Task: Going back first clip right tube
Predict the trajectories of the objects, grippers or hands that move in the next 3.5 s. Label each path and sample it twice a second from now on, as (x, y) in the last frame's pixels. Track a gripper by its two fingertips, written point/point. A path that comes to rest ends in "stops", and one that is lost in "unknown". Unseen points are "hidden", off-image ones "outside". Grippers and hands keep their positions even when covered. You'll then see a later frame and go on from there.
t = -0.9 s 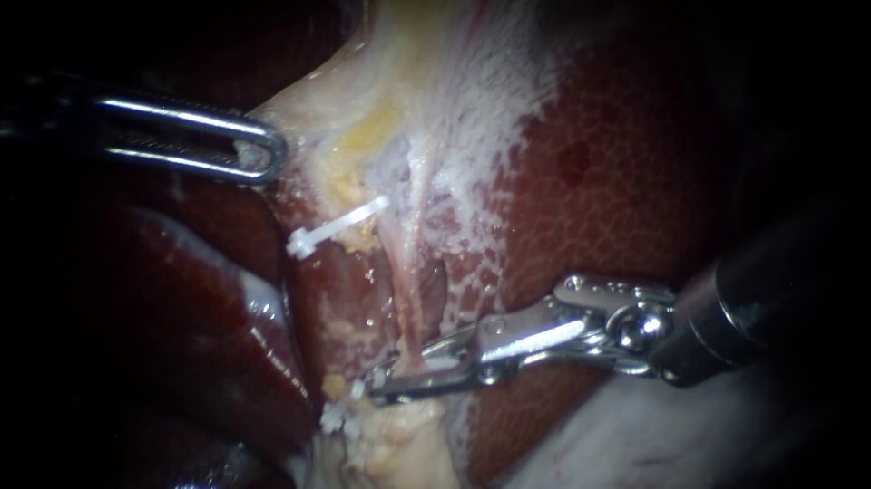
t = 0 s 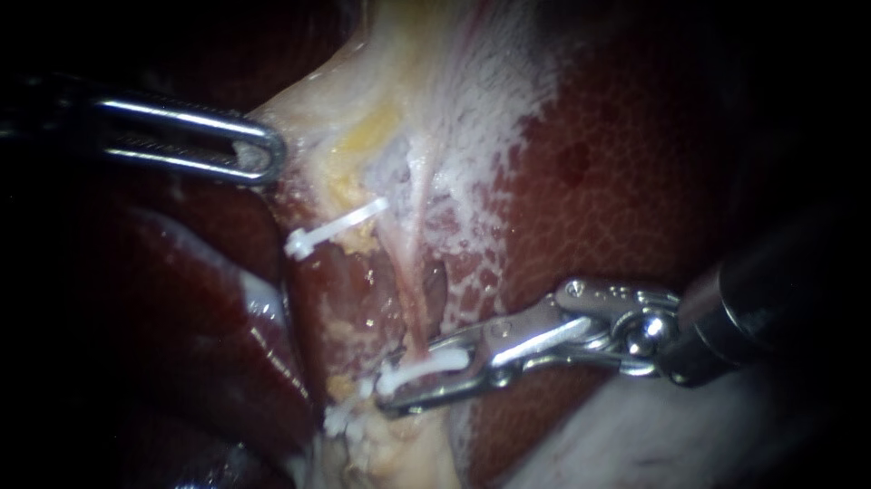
white surgical clip: (335, 228) (334, 229) (333, 230) (333, 231) (339, 234) (368, 245) (397, 254) (415, 258)
pale yellowish gallbladder: (376, 115) (375, 117) (374, 118) (373, 118) (375, 118) (385, 120) (397, 121) (406, 122)
left gripper: (286, 156)/(279, 167) (284, 157)/(277, 168) (282, 158)/(275, 169) (281, 161)/(275, 171) (289, 167)/(282, 178) (317, 189)/(310, 200) (347, 210)/(340, 221) (367, 221)/(361, 232)
right gripper: (384, 364)/(380, 405) (413, 338)/(414, 397) (441, 312)/(448, 389) (478, 283)/(490, 374) (515, 260)/(529, 355) (527, 254)/(541, 349) (537, 249)/(551, 344) (542, 247)/(555, 342)

